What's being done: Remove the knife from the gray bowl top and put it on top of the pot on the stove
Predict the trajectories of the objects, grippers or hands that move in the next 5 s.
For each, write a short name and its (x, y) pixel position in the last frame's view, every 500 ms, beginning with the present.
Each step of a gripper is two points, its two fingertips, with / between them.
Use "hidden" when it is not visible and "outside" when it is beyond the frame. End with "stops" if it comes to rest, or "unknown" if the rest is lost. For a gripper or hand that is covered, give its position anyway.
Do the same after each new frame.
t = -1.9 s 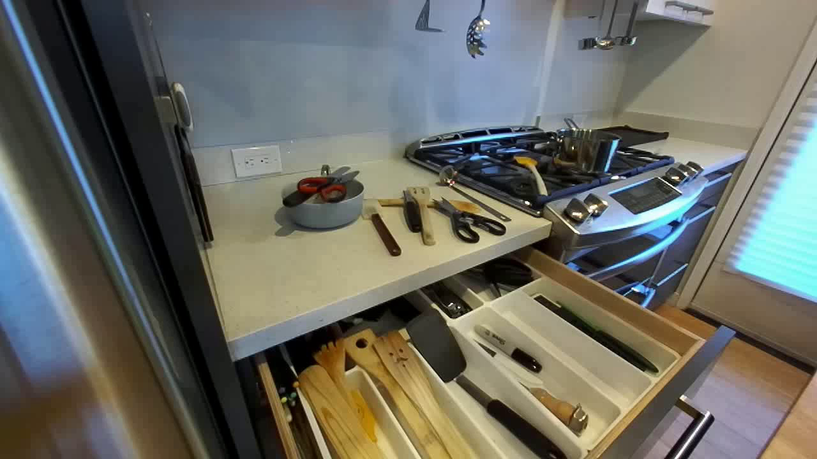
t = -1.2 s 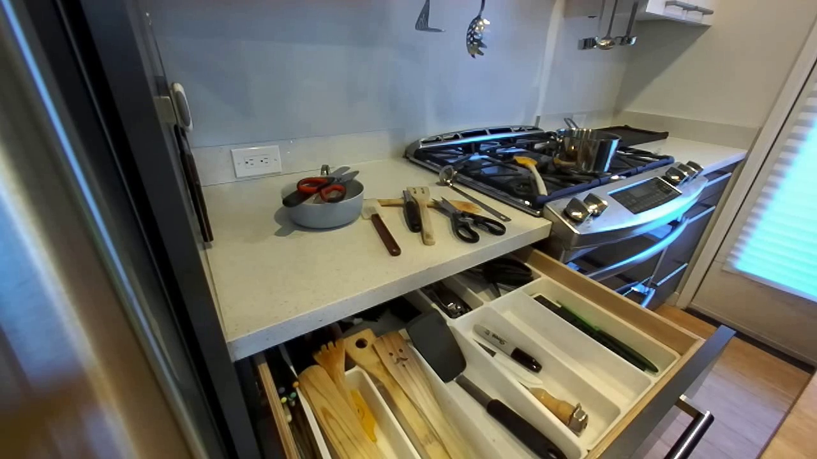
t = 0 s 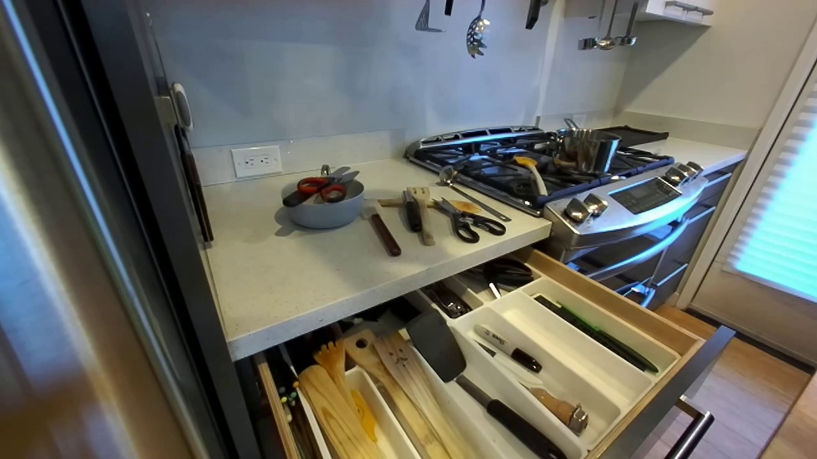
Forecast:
gripper: (530, 26)/(454, 14) (419, 103)/(363, 93) (394, 149)/(344, 146) (376, 149)/(333, 137) (346, 175)/(308, 155) (343, 176)/(305, 157) (329, 184)/(312, 175) (321, 187)/(297, 174) (317, 185)/(297, 173) (318, 188)/(298, 177) (317, 198)/(286, 181)

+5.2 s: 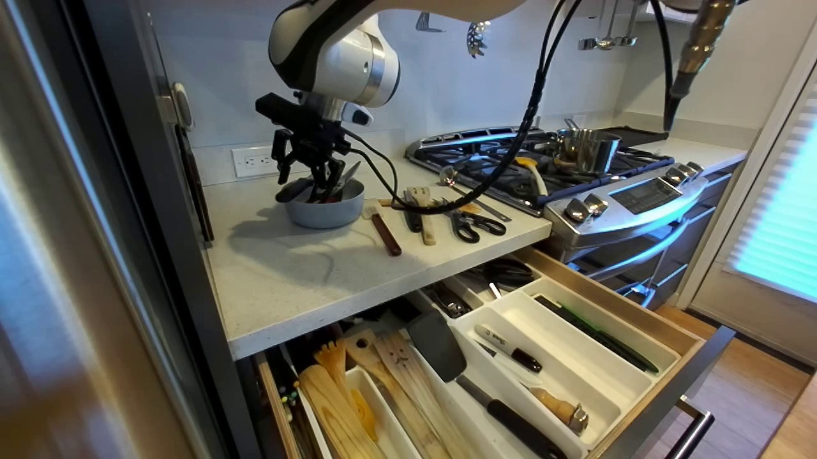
black-handled knife: (305, 184) (310, 180) (306, 147) (316, 163) (345, 189) (365, 199) (416, 189) (468, 178) (526, 159) (578, 139) (600, 128)
gripper: (313, 200)/(283, 184) (306, 197)/(293, 190) (297, 157)/(284, 148) (316, 178)/(300, 170) (353, 203)/(335, 198) (370, 210)/(352, 205) (448, 210)/(433, 203) (478, 205)/(465, 198) (536, 172)/(525, 164) (585, 154)/(577, 145) (611, 143)/(604, 133)

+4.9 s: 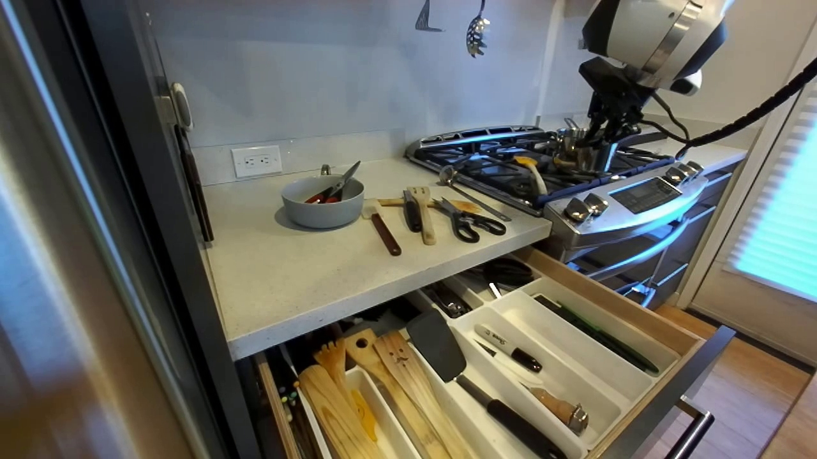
black-handled knife: (591, 136) (625, 104) (612, 110) (596, 118) (588, 124) (581, 123) (568, 130) stops
gripper: (597, 149)/(590, 140) (624, 113)/(617, 103) (616, 108)/(609, 99) (587, 122)/(581, 113) (581, 132)/(576, 123) (574, 129)/(569, 120) (573, 133)/(564, 117) (582, 127)/(566, 103) (594, 116)/(568, 94) (595, 131)/(560, 116) (602, 137)/(563, 128)

